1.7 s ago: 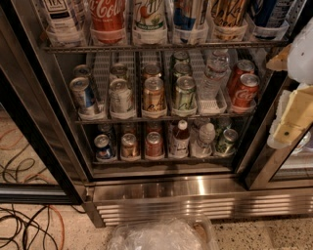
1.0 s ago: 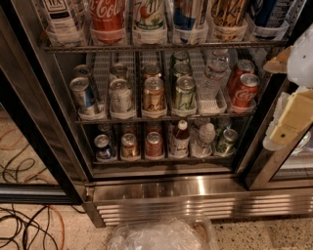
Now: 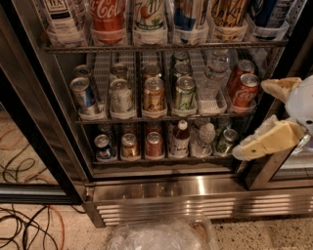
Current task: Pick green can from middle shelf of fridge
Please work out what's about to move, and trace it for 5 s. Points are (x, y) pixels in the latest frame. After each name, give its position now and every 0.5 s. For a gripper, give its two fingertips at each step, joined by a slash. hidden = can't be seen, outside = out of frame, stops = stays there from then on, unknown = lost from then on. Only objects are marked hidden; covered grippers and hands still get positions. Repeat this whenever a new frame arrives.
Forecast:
robot gripper: (234, 153)/(262, 84) (230, 146)/(262, 79) (221, 142)/(258, 79) (206, 140)/(251, 84) (191, 139)/(244, 92) (181, 137)/(241, 100) (176, 131)/(241, 102) (171, 126)/(239, 100) (173, 124)/(241, 101) (165, 131)/(232, 105) (159, 136)/(223, 106)

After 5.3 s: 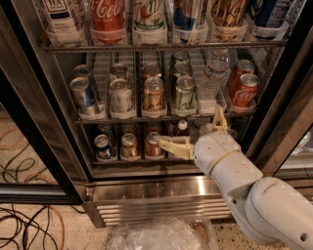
robot gripper: (155, 139)/(218, 105) (149, 139)/(213, 111) (147, 138)/(211, 113) (146, 136)/(212, 114) (146, 136)/(211, 116) (149, 129)/(213, 115) (150, 126)/(213, 115) (159, 120)/(202, 111) (162, 118)/(199, 110) (162, 117)/(200, 109) (163, 110)/(202, 102)

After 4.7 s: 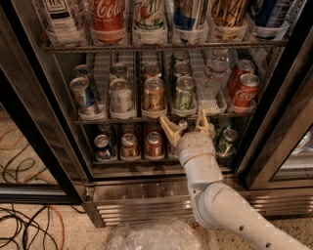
green soda can: (184, 94) (184, 94) (184, 94) (184, 94) (184, 94) (184, 94) (184, 94) (185, 93) (187, 88) (188, 82) (189, 85)
robot gripper: (161, 116)/(202, 107) (164, 107)/(203, 99) (165, 100)/(203, 93) (166, 94)/(202, 89) (168, 92)/(200, 87) (170, 91)/(198, 88) (171, 91)/(198, 88) (171, 90)/(198, 87) (172, 85)/(200, 81) (173, 80)/(202, 75) (174, 83)/(204, 78)

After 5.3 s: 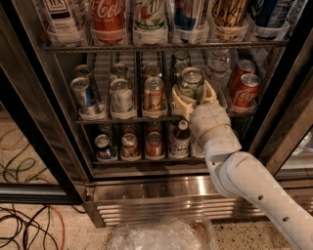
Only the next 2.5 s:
green soda can: (190, 88) (190, 98) (190, 107) (190, 115) (193, 123) (196, 128)
robot gripper: (175, 86)/(205, 81) (173, 101)/(205, 90) (174, 113)/(205, 97) (174, 123)/(205, 104) (177, 132)/(209, 111) (179, 138)/(212, 115)

